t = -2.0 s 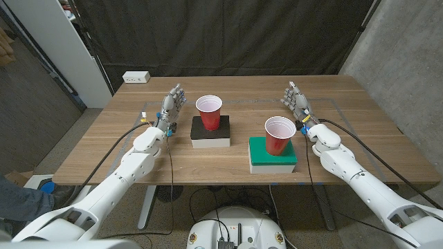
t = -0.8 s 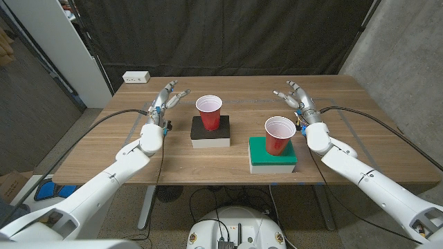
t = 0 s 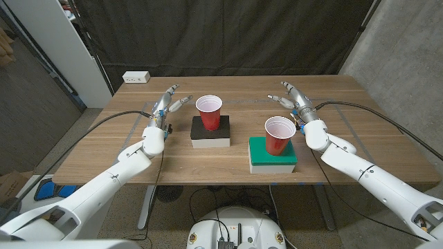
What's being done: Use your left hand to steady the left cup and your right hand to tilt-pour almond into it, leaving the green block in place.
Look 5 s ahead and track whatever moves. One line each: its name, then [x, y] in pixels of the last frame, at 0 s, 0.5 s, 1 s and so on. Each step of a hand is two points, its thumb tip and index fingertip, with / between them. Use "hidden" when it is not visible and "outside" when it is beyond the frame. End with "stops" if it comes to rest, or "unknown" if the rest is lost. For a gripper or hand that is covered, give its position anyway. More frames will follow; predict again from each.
left robot hand: [192, 96]/[179, 85] [192, 99]/[179, 86] [193, 103]/[180, 89] [194, 108]/[181, 92] [195, 112]/[182, 95] [198, 116]/[186, 98] [202, 120]/[191, 101] [206, 121]/[196, 103] [212, 122]/[201, 104] [216, 122]/[205, 105] [218, 122]/[207, 106]

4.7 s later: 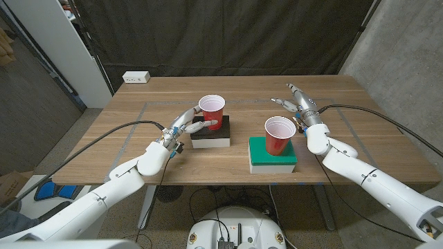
red plastic cup: [213, 112] [214, 112] [210, 109] [209, 107] [208, 105] [208, 104] [208, 103] stops
left robot hand: [217, 122]/[206, 105] [218, 122]/[207, 107] [215, 119]/[204, 104] [214, 116]/[203, 103] [213, 114]/[203, 101] [213, 112]/[202, 100] [213, 112]/[202, 100] stops
right robot hand: [271, 100]/[287, 84] [271, 100]/[287, 84] [272, 100]/[287, 84] [274, 101]/[288, 86] [275, 102]/[290, 87] [278, 104]/[292, 89] [282, 108]/[297, 93] [287, 112]/[301, 96] [291, 118]/[307, 101] [296, 124]/[312, 107] [300, 131]/[317, 112]

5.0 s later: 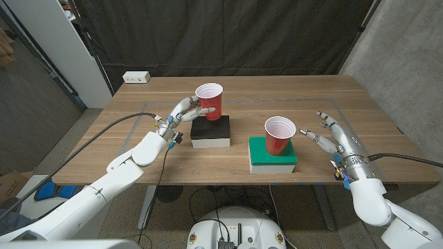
right robot hand: [300, 131]/[317, 112] [303, 139]/[320, 119] [303, 144]/[320, 123] [301, 147]/[318, 126] [295, 148]/[312, 126] [287, 147]/[303, 125] [279, 145]/[294, 123] [273, 145]/[289, 125] [269, 144]/[286, 127] [267, 144]/[285, 129] [266, 145]/[284, 130]

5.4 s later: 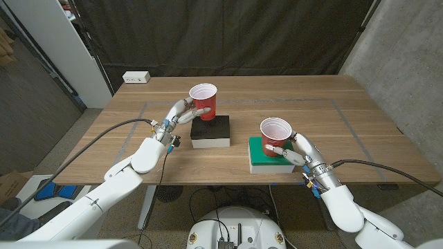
red plastic cup: [204, 101] [204, 101] [204, 101] [204, 101] [204, 101] [205, 101] [205, 101] [205, 102] [205, 102] [206, 103] [213, 104]
red plastic cup: [275, 136] [275, 137] [277, 136] [279, 131] [282, 127] [282, 125] [281, 121] [278, 115] [276, 109] [275, 104] [272, 104]
left robot hand: [210, 109]/[199, 98] [210, 109]/[199, 98] [210, 109]/[199, 98] [210, 109]/[199, 98] [210, 109]/[199, 98] [211, 109]/[200, 98] [211, 109]/[200, 99] [211, 110]/[201, 99] [211, 111]/[200, 100] [211, 111]/[201, 100] [218, 112]/[208, 100]
right robot hand: [265, 146]/[284, 131] [267, 146]/[284, 132] [267, 144]/[286, 130] [269, 140]/[289, 127] [272, 136]/[292, 123] [273, 134]/[292, 121] [272, 129]/[290, 116] [270, 123]/[287, 111] [268, 116]/[284, 104] [267, 111]/[283, 100] [264, 110]/[280, 99]

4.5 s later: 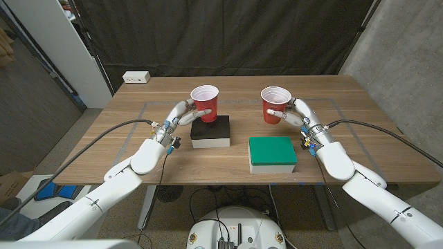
red plastic cup: [206, 103] [213, 104] [221, 104] [229, 106] [233, 108] [236, 109] [238, 110] [241, 110] stops
red plastic cup: [275, 104] [272, 104] [267, 103] [265, 102] [264, 100] [265, 97] [265, 94] [265, 90] [263, 87] [260, 87] [258, 84]
left robot hand: [211, 111]/[201, 100] [218, 112]/[208, 100] [226, 113]/[216, 100] [232, 115]/[223, 102] [236, 117]/[227, 104] [239, 118]/[230, 104] [241, 119]/[233, 105] [244, 119]/[235, 104] [245, 118]/[236, 103] stops
right robot hand: [267, 111]/[283, 100] [264, 110]/[280, 99] [260, 110]/[276, 98] [258, 109]/[274, 97] [258, 108]/[273, 94] [258, 106]/[272, 90] [258, 104]/[272, 86] [260, 102]/[269, 82] [261, 101]/[265, 78] [262, 100]/[261, 76] [262, 97]/[257, 72]

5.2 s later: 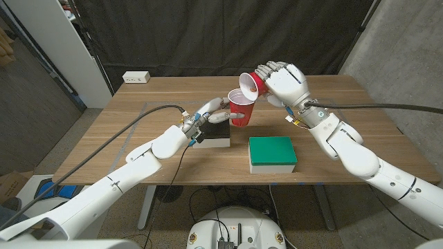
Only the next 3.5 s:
red plastic cup: [258, 83] [256, 77] [254, 75] [252, 75] [253, 71] [253, 67] stops
left robot hand: [244, 116]/[235, 100] [243, 114]/[234, 99] [242, 112]/[233, 98] [241, 111]/[233, 97] [240, 111]/[232, 97] [239, 111]/[232, 97] stops
right robot hand: [262, 95]/[255, 71] [263, 91]/[252, 66] [262, 89]/[248, 66] [260, 89]/[244, 67] [260, 85]/[244, 62] [261, 81]/[243, 58] [262, 79]/[244, 55] [263, 79]/[245, 55]

